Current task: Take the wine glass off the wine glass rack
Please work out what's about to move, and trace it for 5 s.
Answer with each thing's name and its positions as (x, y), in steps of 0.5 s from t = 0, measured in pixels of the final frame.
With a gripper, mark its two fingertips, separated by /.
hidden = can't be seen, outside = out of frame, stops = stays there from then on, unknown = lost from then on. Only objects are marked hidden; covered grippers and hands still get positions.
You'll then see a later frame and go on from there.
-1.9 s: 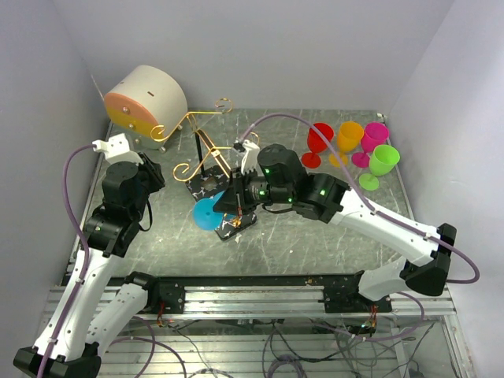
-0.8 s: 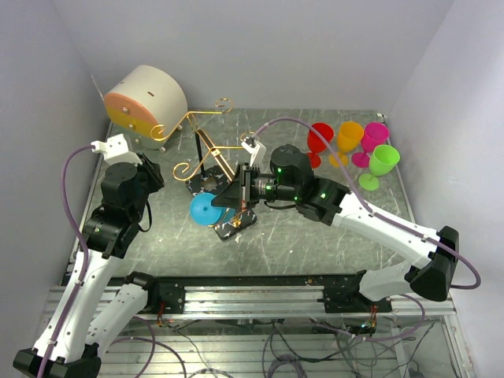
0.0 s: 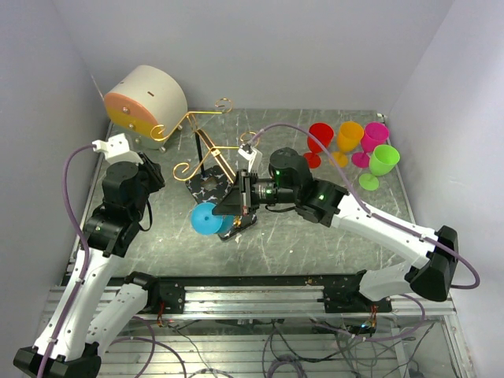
blue wine glass: (217, 219) (224, 214) (215, 199) (207, 186) (225, 152) (275, 132) (303, 125) (296, 109) (281, 102) (263, 110) (259, 123)
robot's left gripper: (150, 167)/(157, 165) (151, 167)/(157, 165) (150, 167)/(157, 165) (149, 167)/(156, 164) (149, 167)/(156, 164) (180, 140)/(194, 136) (227, 141)/(232, 134) (235, 143)/(234, 134) (236, 146)/(236, 135) (237, 147)/(237, 141) (237, 149)/(237, 149)
robot's right gripper: (213, 210)/(214, 210) (222, 206)/(222, 206) (212, 191)/(213, 191) (197, 177)/(198, 176) (211, 155)/(212, 154) (278, 143)/(278, 143) (288, 150)/(289, 150) (277, 140)/(278, 140) (258, 143)/(259, 142) (242, 153)/(243, 153) (254, 170)/(263, 159)

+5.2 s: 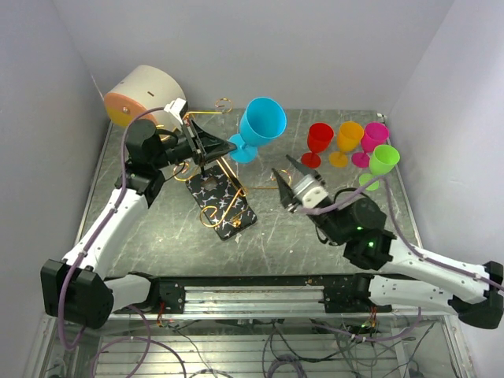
blue wine glass: (258, 128) (244, 142) (238, 146) (238, 146) (241, 138) (292, 101) (342, 122) (353, 155) (353, 166) stops
robot's left gripper: (235, 147)/(235, 147) (209, 149)/(209, 149) (200, 154)/(200, 154) (200, 154)/(200, 154) (198, 152)/(202, 151) (185, 152)/(193, 150) (178, 154)/(186, 152) (176, 155)/(185, 153) (167, 160)/(175, 158) (161, 167)/(170, 165) (159, 168)/(167, 165)
robot's right gripper: (273, 166)/(285, 155) (299, 136)/(300, 135) (281, 131)/(293, 124) (265, 141)/(274, 134) (263, 133)/(264, 132) (310, 94)/(311, 94) (363, 123)/(364, 123) (373, 159)/(374, 160) (370, 171)/(371, 171) (369, 171)/(369, 172) (368, 159)/(373, 164)

